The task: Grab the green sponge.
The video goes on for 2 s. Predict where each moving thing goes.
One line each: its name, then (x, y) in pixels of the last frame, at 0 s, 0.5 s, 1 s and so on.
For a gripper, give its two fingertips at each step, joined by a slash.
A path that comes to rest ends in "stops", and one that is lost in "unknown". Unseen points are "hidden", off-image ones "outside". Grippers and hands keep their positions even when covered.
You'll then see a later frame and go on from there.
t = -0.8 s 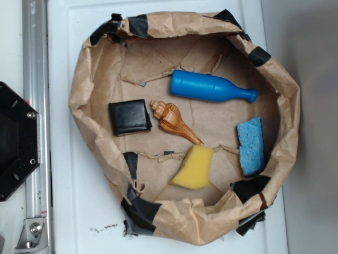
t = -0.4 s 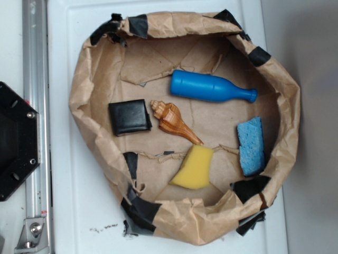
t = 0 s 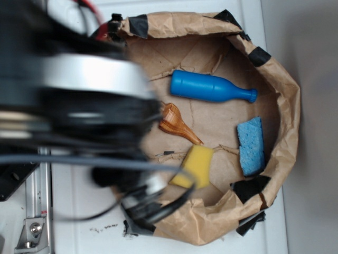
yellow-green sponge: (194, 168) (194, 168) (194, 170) (187, 168) (174, 108)
black robot gripper: (69, 90)/(69, 140) (156, 106)/(155, 153) (196, 147)/(193, 192) (189, 150)/(186, 187) (177, 89)/(177, 130)

